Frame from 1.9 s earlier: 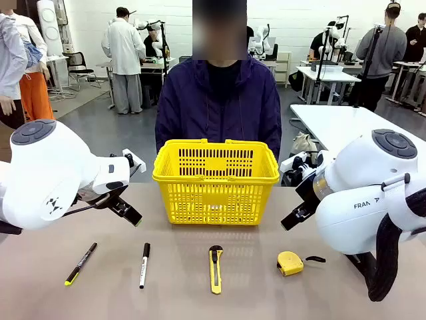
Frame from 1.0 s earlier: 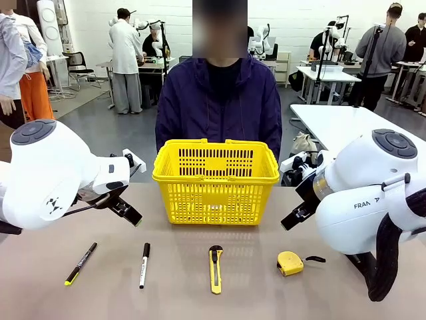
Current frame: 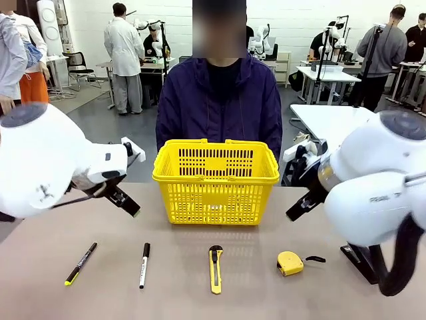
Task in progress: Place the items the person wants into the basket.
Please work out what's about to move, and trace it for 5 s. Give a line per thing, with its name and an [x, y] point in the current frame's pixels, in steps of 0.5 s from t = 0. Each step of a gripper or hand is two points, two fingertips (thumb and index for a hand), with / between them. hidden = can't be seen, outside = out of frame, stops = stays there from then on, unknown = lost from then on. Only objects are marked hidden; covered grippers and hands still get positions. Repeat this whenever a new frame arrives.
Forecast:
hand on the right: outside outside outside outside outside outside outside outside [281, 175]/[285, 179] [291, 122]/[295, 127] [293, 159]/[299, 174]
robot's left gripper: [136, 214]/[116, 198] [108, 166]/[88, 147] [102, 127]/[79, 107] [102, 126]/[79, 107] [33, 108]/[34, 103] outside outside stops
robot's right gripper: [312, 202]/[289, 218] [351, 154]/[323, 170] [351, 116]/[323, 133] [352, 111]/[326, 125] [417, 101]/[415, 97] outside outside outside stops

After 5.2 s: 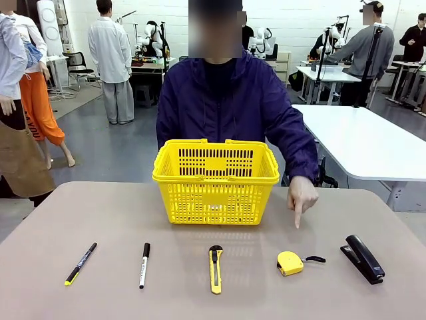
hand on the right: [290, 207]/[297, 228] [288, 209]/[297, 229] [286, 205]/[297, 225] [287, 204]/[298, 223] [289, 202]/[299, 222] [290, 201]/[300, 222] [290, 201]/[300, 221] outside outside outside [291, 199]/[300, 219]
robot's right gripper: outside outside [424, 150]/[414, 145] [353, 196]/[327, 197] [338, 207]/[310, 214] [338, 205]/[310, 210] [331, 221]/[300, 228] [313, 245]/[282, 253] [304, 252]/[274, 264] stops

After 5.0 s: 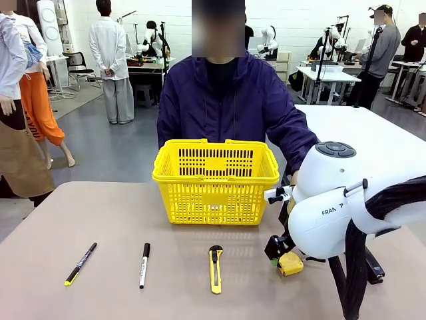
yellow tape measure: [290, 263] [291, 263] [292, 264] [295, 244] [297, 190] [293, 161] [277, 157] [253, 152] [229, 148] [222, 165] [220, 177]
hand on the right: [291, 199]/[300, 219] [287, 191]/[295, 205] outside outside outside outside outside outside outside outside outside
robot's right gripper: [301, 254]/[273, 264] [301, 258]/[274, 268] [289, 265]/[283, 267] [296, 247]/[277, 253] [307, 177]/[284, 182] [294, 162]/[271, 167] [296, 159]/[273, 164] [268, 153]/[248, 157] [229, 146]/[213, 150] [224, 166]/[210, 170] [224, 176]/[209, 181]

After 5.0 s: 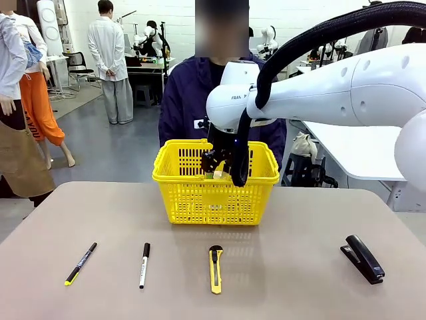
yellow tape measure: [220, 177] [216, 200] stops
robot's right gripper: [224, 176]/[209, 181] [226, 167]/[205, 174] [234, 157]/[211, 163] [297, 137]/[268, 144] [332, 170]/[303, 178] [330, 165]/[301, 173] [330, 165]/[301, 174] [330, 165]/[301, 174] [356, 130]/[334, 135] outside outside

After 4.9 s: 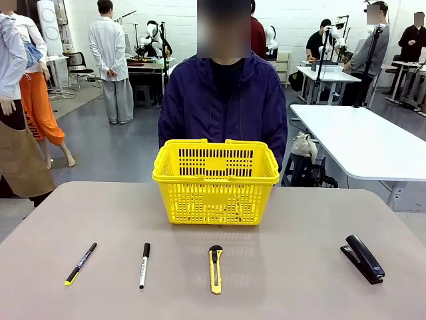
hand on the left: outside [158, 180]/[154, 185] [136, 170]/[129, 182] [136, 188]/[130, 209] [142, 202]/[137, 227] [140, 202]/[136, 226] [141, 196]/[135, 219] [145, 194]/[138, 217] [147, 192]/[141, 215] stops
robot's left gripper: outside outside outside outside outside [32, 154]/[17, 140] [82, 205]/[46, 189] [106, 193]/[68, 189] [105, 197]/[66, 192] [109, 206]/[70, 201] [136, 246]/[95, 247]

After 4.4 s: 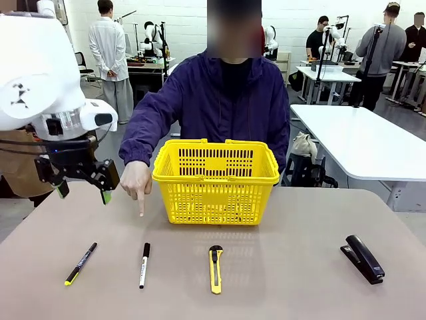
white marker with black cap: [144, 265] [144, 265] [144, 265] [144, 265] [144, 265] [144, 265] [144, 265] [144, 265] [141, 249] [95, 187] [96, 186]
robot's left gripper: [106, 200]/[67, 195] [131, 239]/[91, 240] [151, 260]/[113, 264] [159, 266]/[123, 270] [162, 267]/[126, 271] [155, 273]/[131, 275] [152, 270]/[137, 271] [147, 270]/[142, 270] [143, 250]/[139, 249] [99, 191]/[94, 190] [99, 188]/[94, 187]

